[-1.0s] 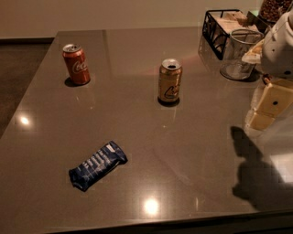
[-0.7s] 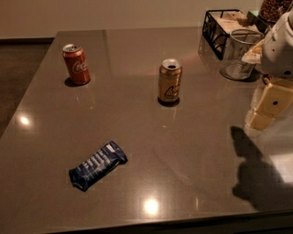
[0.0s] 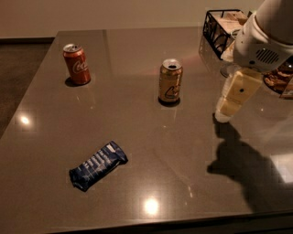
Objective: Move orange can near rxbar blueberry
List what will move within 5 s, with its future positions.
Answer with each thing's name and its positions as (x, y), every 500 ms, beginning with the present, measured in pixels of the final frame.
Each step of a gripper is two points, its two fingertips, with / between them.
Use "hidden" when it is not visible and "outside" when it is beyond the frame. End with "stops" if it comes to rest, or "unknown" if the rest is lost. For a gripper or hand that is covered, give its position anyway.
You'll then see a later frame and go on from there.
orange can: (170, 81) (170, 81) (170, 81) (170, 81) (170, 81) (170, 80) (165, 82) (157, 87) (142, 99) (131, 110) (126, 116)
robot gripper: (221, 119)/(223, 57) (203, 106)/(212, 56) (185, 93)/(201, 55) (170, 88)/(185, 59) (160, 84)/(174, 60) (161, 81)/(168, 67) (157, 83)/(164, 68) (149, 90)/(156, 73) (135, 104)/(141, 85) (124, 115)/(131, 94) (119, 122)/(126, 101)

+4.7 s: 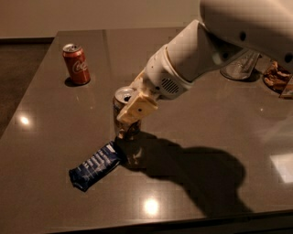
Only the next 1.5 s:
orange can: (127, 113) (126, 117) (125, 121) (124, 123)
robot gripper: (120, 119)/(127, 98) (119, 123)/(126, 102) (118, 128)/(124, 106) (117, 131)/(123, 109)

